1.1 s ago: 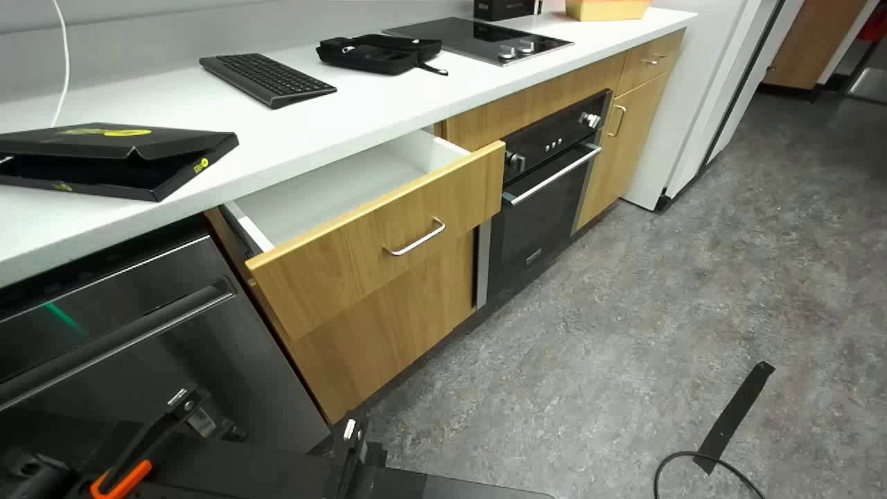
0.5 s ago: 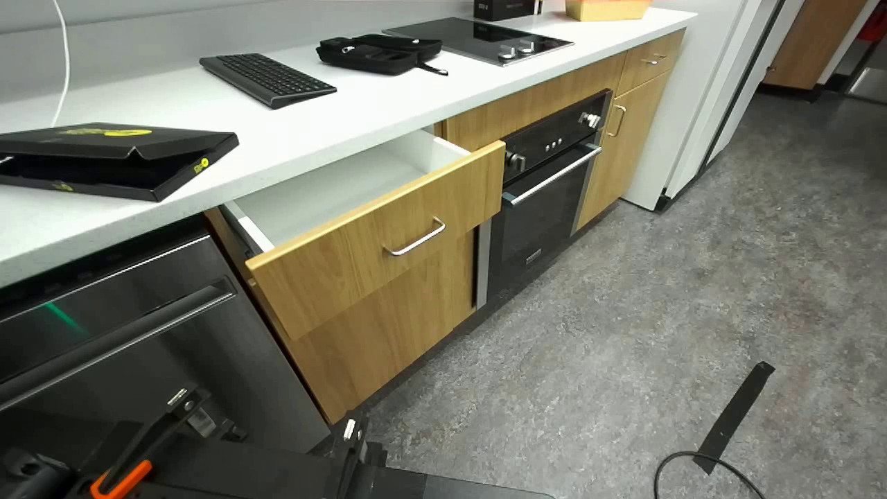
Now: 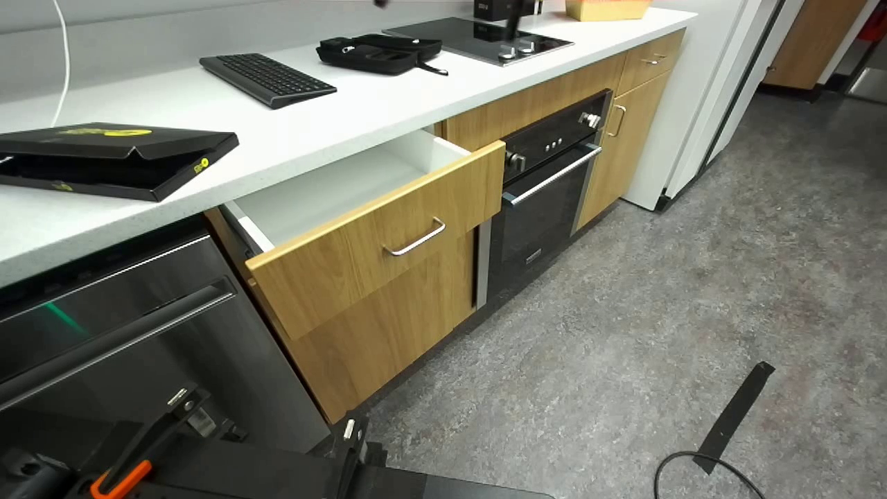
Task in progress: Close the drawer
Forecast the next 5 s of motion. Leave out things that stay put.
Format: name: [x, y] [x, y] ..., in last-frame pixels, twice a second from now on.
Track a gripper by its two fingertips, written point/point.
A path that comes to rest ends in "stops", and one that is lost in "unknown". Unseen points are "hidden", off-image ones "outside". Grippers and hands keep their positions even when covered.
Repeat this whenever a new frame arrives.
wooden drawer with metal handle: [369, 222] [369, 222] [369, 222] [369, 222] [369, 222] [367, 221] [364, 220] [356, 215] [344, 209] [333, 203] [330, 201]
black robot gripper: [381, 6]/[510, 36] [414, 72]/[524, 99] [447, 139]/[539, 162] [464, 174]/[539, 197] [478, 203]/[537, 228] [473, 220]/[523, 244] [460, 232]/[506, 255] [444, 230]/[488, 252] [427, 219]/[470, 240] [412, 209]/[455, 229] [408, 206]/[450, 225]

